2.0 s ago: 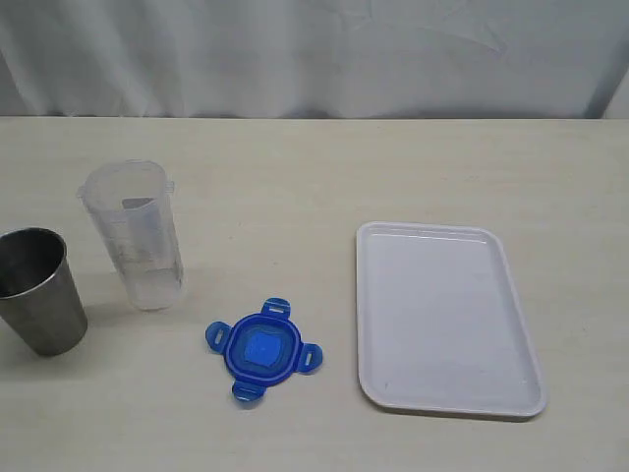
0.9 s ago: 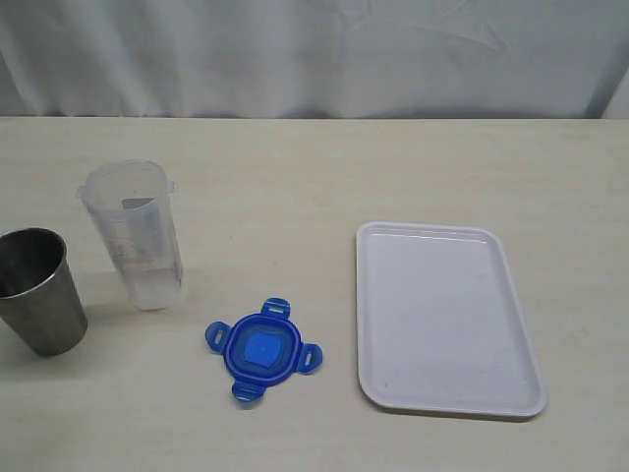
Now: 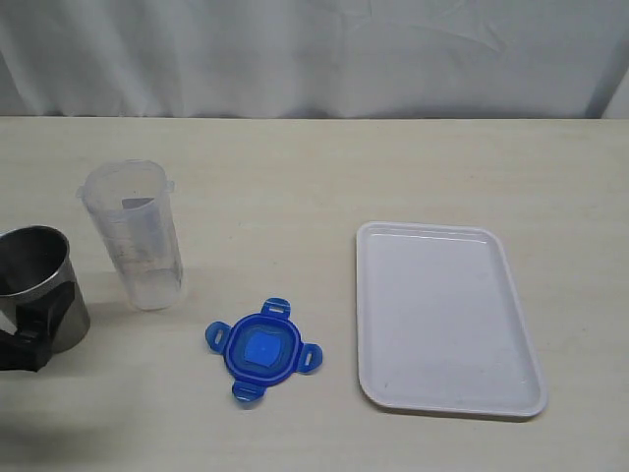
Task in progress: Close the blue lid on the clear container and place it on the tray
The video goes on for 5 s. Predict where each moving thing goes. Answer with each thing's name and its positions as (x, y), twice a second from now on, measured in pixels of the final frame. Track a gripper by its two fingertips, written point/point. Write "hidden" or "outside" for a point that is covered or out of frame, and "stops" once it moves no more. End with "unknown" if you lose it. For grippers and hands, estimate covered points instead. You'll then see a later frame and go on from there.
stainless steel cup: (40, 288) (41, 288) (41, 288) (43, 285) (46, 280) (49, 275) stops
robot's left gripper: outside/(72, 287) outside/(82, 309) (3, 295)/(92, 315) (22, 277)/(107, 294) (19, 278)/(104, 294) (31, 283)/(113, 298) (28, 280)/(111, 294) (27, 262)/(111, 276) (27, 262)/(111, 276) (27, 264)/(111, 278) (40, 268)/(101, 278)

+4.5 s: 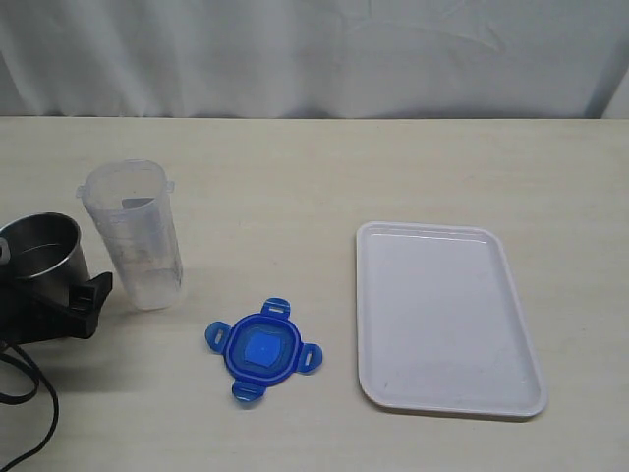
stainless steel cup: (50, 273) (51, 273) (51, 273) (40, 256) (17, 221) (4, 173) (3, 102) (14, 112) (49, 113) (68, 112) (72, 104)
robot's left gripper: (27, 265)/(111, 278) (40, 268)/(101, 279) (43, 269)/(103, 278) (24, 257)/(87, 266) outside/(63, 228) outside/(50, 176) outside/(55, 101) outside/(60, 120) (33, 110)/(97, 127) (57, 100)/(116, 135) (60, 93)/(116, 136)

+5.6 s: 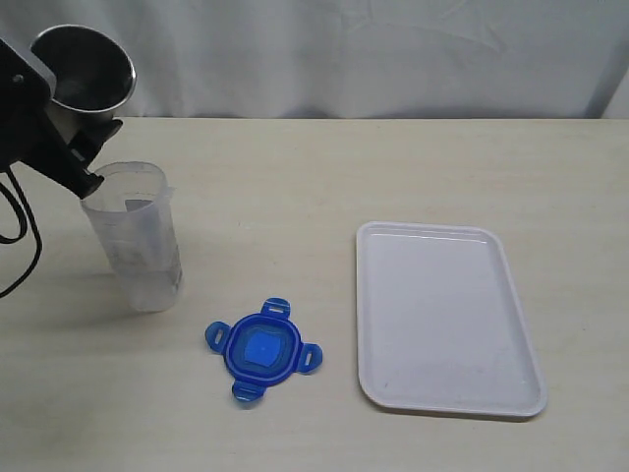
stainless steel cup: (75, 90) (77, 92) (77, 94) (78, 96) (79, 97) (80, 96) (80, 97) (81, 98) (79, 102) (78, 107) (74, 109)
robot's left gripper: (66, 69)/(120, 123) (69, 70)/(120, 127) (70, 71)/(119, 129) (72, 68)/(117, 131) (72, 68)/(116, 131) (73, 65)/(117, 129) (73, 65)/(116, 129) (73, 65)/(116, 130) (73, 65)/(116, 130) (69, 79)/(115, 139) (63, 94)/(115, 143)

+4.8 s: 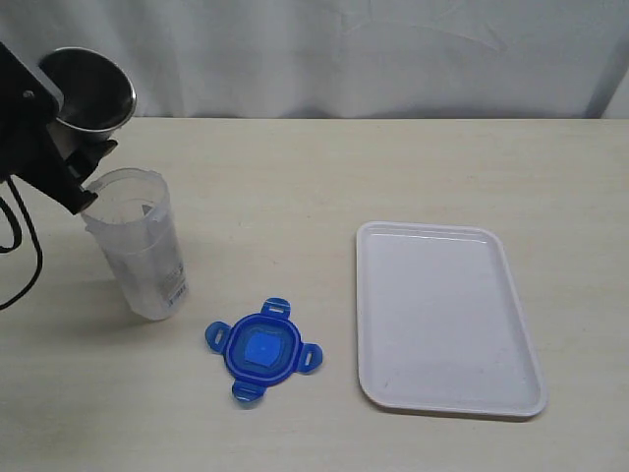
stainless steel cup: (77, 109) (71, 109) (56, 119) (38, 131) (45, 140) (67, 148) (88, 156) stops
robot's left gripper: (65, 89)/(115, 143) (61, 97)/(116, 141) (28, 98)/(93, 117) (6, 135)/(67, 139) (41, 135)/(95, 137) (60, 153)/(110, 155) (86, 154)/(133, 161) (86, 153)/(135, 162) (81, 155)/(138, 165) (75, 167)/(139, 181) (63, 169)/(129, 182)

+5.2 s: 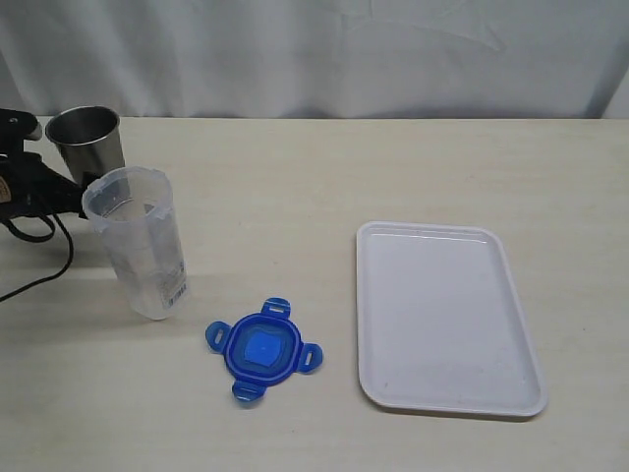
robot's left gripper: (52, 171)/(120, 186) (30, 183)/(104, 196) outside/(44, 178) outside outside/(87, 285) (114, 351)/(204, 366) (157, 369)/(206, 384) (165, 362)/(214, 377) (176, 348)/(224, 361) (186, 341)/(232, 355) (205, 333)/(250, 347)

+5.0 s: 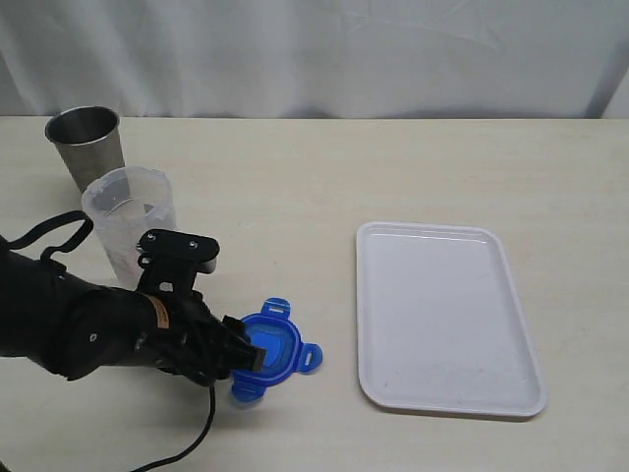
clear plastic container: (139, 243) (139, 243) (139, 243) (139, 243) (139, 242) (139, 240) (139, 236) (144, 234) (149, 233) (151, 231) (152, 238)
blue lid with four tabs: (262, 349) (267, 352) (262, 363) (259, 373) (255, 381) (255, 381) (256, 381) (256, 381) (256, 381) (252, 379) (255, 402)
robot's left gripper: (205, 333)/(250, 347) (213, 341)/(247, 351) (207, 355)/(242, 363) (200, 368)/(236, 376) (190, 359)/(232, 375) (196, 365)/(228, 374) (190, 353)/(223, 360) (189, 363)/(221, 370) (201, 368)/(232, 372) (213, 372)/(221, 373) (214, 382)/(221, 384)

